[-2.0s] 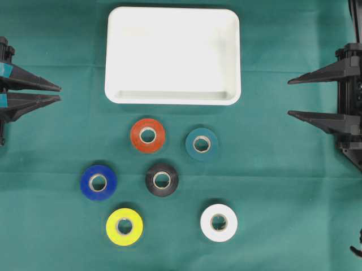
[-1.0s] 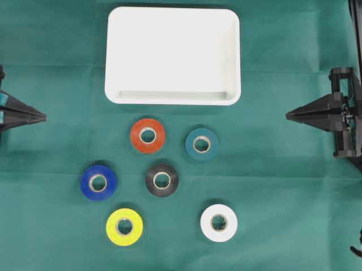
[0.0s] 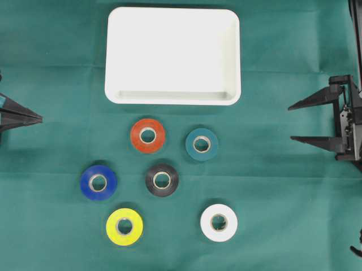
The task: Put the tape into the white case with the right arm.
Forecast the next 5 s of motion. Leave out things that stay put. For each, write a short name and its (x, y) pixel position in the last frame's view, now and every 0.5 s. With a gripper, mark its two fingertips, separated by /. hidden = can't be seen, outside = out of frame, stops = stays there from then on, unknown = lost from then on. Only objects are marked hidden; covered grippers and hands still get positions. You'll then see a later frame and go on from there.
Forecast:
robot's right gripper: (295, 135)/(293, 115) (300, 154)/(295, 134) (297, 156)/(293, 136) (290, 174)/(283, 154) (256, 196)/(248, 177) (224, 220)/(214, 201) (218, 223)/(209, 204) (224, 215)/(217, 197) (221, 217)/(214, 199) (217, 218)/(210, 201) (216, 212)/(214, 208)

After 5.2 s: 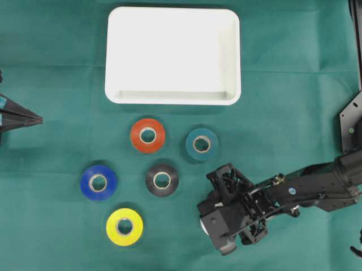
white tape roll: (218, 222) (218, 219) (198, 151) (188, 100) (183, 73) (180, 73) (177, 73) stops
robot's right gripper: (215, 212)/(214, 208) (217, 210)/(215, 206) (199, 145)/(199, 141) (184, 72)/(185, 68) (186, 65)/(187, 61) (184, 74)/(189, 53) (214, 80)/(219, 59) (265, 93)/(270, 71) (288, 98)/(293, 77) (292, 141)/(290, 119) (291, 149)/(288, 127)

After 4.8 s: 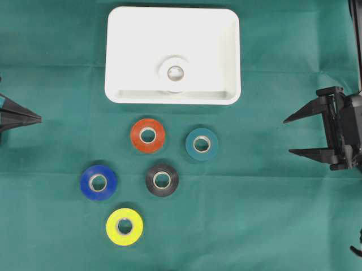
black tape roll: (162, 180) (162, 180) (162, 180) (162, 180) (162, 180) (162, 180) (162, 180) (164, 179) (164, 178) (163, 179) (163, 169)
robot's right gripper: (293, 149)/(290, 126) (281, 153)/(277, 130) (240, 164)/(235, 142) (198, 187)/(192, 166) (177, 196)/(170, 174) (172, 200)/(165, 179) (176, 199)/(169, 179) (175, 199)/(170, 178) (172, 198)/(168, 185) (169, 194)/(168, 190) (170, 188)/(169, 184)

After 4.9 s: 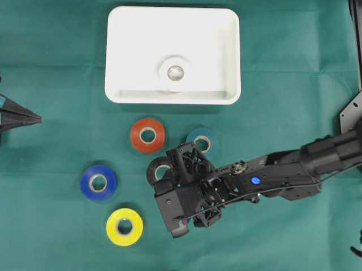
black tape roll: (163, 173) (164, 143) hidden (182, 29) hidden (210, 39) stops
robot's right gripper: (170, 189)/(169, 185) (170, 160)/(169, 156) (171, 83)/(172, 79) (179, 47)/(181, 43) (191, 48)/(193, 44) (210, 47)/(211, 43) (204, 57)/(214, 30) (237, 67)/(247, 39) (269, 85)/(278, 56) (282, 96)/(290, 66) (286, 139)/(285, 110)

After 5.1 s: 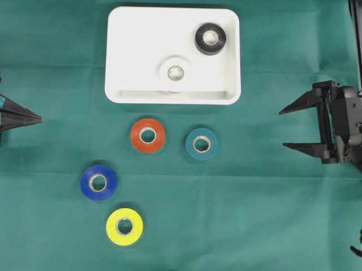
yellow tape roll: (124, 227) (124, 227) (124, 227) (124, 227) (124, 227) (124, 227) (124, 227) (124, 226) (124, 224) (123, 221) (123, 213)
robot's right gripper: (288, 145)/(286, 116) (287, 151)/(284, 122) (261, 176)/(253, 148) (201, 213)/(189, 185) (163, 241)/(151, 213) (138, 255)/(126, 227) (138, 250)/(129, 222) (136, 253)/(128, 228) (131, 237)/(130, 232) (131, 236)/(129, 231) (131, 229)/(130, 224)

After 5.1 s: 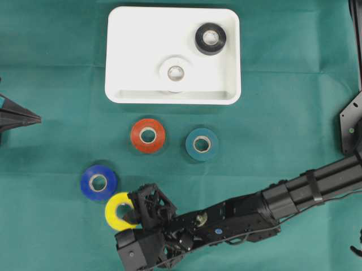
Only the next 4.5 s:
yellow tape roll: (123, 211) (117, 164) (124, 104) (128, 72) (133, 74) (139, 77) stops
robot's right gripper: (131, 226)/(130, 221) (123, 181)/(123, 177) (120, 108)/(121, 103) (128, 88)/(129, 83) (133, 83)/(134, 78) (133, 91)/(138, 71) (160, 86)/(165, 65) (212, 98)/(217, 77) (257, 115)/(259, 94) (292, 123)/(293, 102)

